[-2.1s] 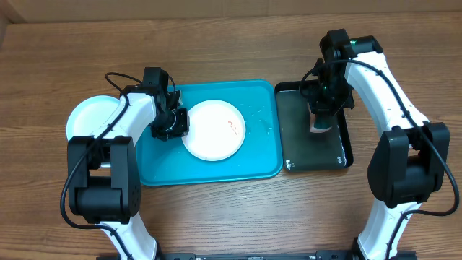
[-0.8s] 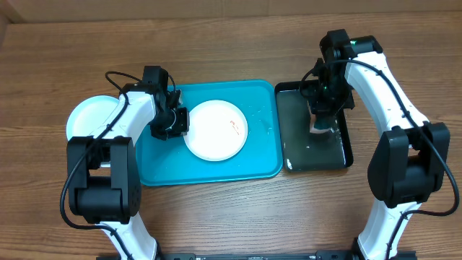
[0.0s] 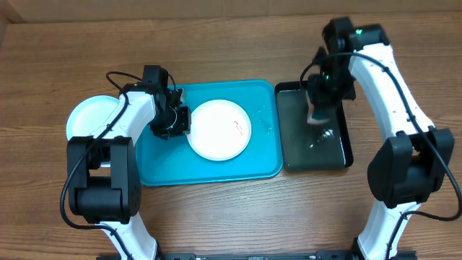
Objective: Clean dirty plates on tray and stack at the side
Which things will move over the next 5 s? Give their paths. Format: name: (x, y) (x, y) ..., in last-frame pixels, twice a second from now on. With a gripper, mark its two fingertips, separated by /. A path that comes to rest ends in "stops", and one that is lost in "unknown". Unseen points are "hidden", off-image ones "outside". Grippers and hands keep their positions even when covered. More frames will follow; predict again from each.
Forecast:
green and pink sponge: (318, 109) (253, 108) (243, 116) (244, 122) (243, 126) (234, 133) (234, 132) (245, 122) (238, 130) (222, 125) (239, 119)
robot's right gripper: (316, 105)/(316, 105) (250, 102)/(250, 102) (241, 113)/(241, 113) (244, 119)/(244, 119) (245, 126)/(245, 126) (226, 133)/(226, 133) (230, 122)/(230, 122) (243, 120)/(243, 120) (233, 132)/(233, 132) (223, 126)/(223, 126) (238, 121)/(238, 121)

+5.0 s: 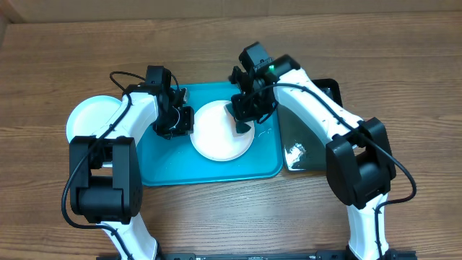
white plate: (222, 131) (222, 131) (222, 131) (222, 131) (222, 131) (222, 131) (221, 132) (216, 99) (248, 79) (288, 65) (314, 56)
green and pink sponge: (239, 119) (225, 136) (259, 133) (301, 127) (311, 130) (311, 129) (310, 129) (310, 129) hidden hidden hidden
robot's left gripper: (191, 131)/(191, 131) (191, 131)/(191, 131) (191, 131)/(191, 131) (191, 131)/(191, 131) (190, 131)/(193, 131) (189, 134)/(194, 133) (192, 135)/(192, 135) (181, 101)/(181, 101) (231, 79)/(231, 79) (271, 66)/(271, 66) (288, 47)/(289, 47)
robot's right gripper: (238, 121)/(238, 121) (227, 138)/(227, 138) (237, 121)/(237, 121) (309, 118)/(309, 118) (301, 125)/(323, 124) (343, 98)/(375, 108) (386, 92)/(416, 109) stops

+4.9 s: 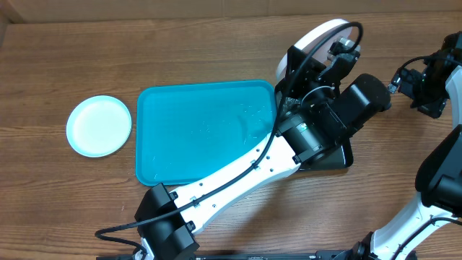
white plate: (314, 53) (316, 65) (315, 78) (292, 93) (210, 85) (123, 105) (114, 113) (106, 120) (99, 126) stops
robot's left gripper: (290, 48)/(290, 48) (287, 47)/(287, 47) (294, 72)/(294, 73) (260, 87)/(260, 87) (174, 94)/(174, 94) (81, 135)/(81, 135) (58, 144)/(58, 144) (63, 153)/(70, 142) (81, 144)/(99, 120) (131, 117)/(159, 102) (172, 101)/(202, 96)

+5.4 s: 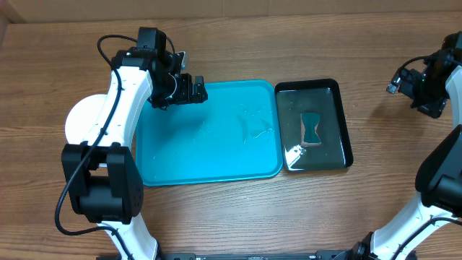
robot's right gripper: (387, 91)/(418, 108) (387, 91)/(418, 108) (387, 91)/(418, 108) (385, 90)/(416, 107) (359, 55)/(400, 62) (337, 80)/(387, 70) (383, 146)/(439, 132) (368, 151)/(418, 139) (343, 146)/(387, 133) (334, 146)/(372, 140) (332, 149)/(370, 144)

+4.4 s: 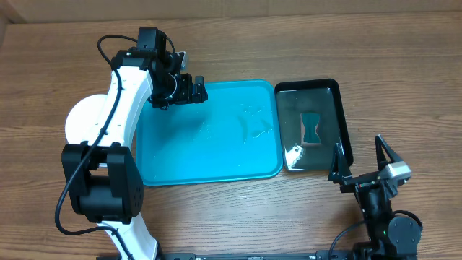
robot's left gripper: (176, 101)/(206, 97) (176, 101)/(206, 97) (176, 101)/(206, 97) (176, 101)/(206, 97) (176, 101)/(206, 97) (162, 78)/(198, 77) (129, 88)/(177, 98) (92, 160)/(153, 183) (126, 177)/(172, 189) (112, 143)/(165, 157) (121, 143)/(162, 143)

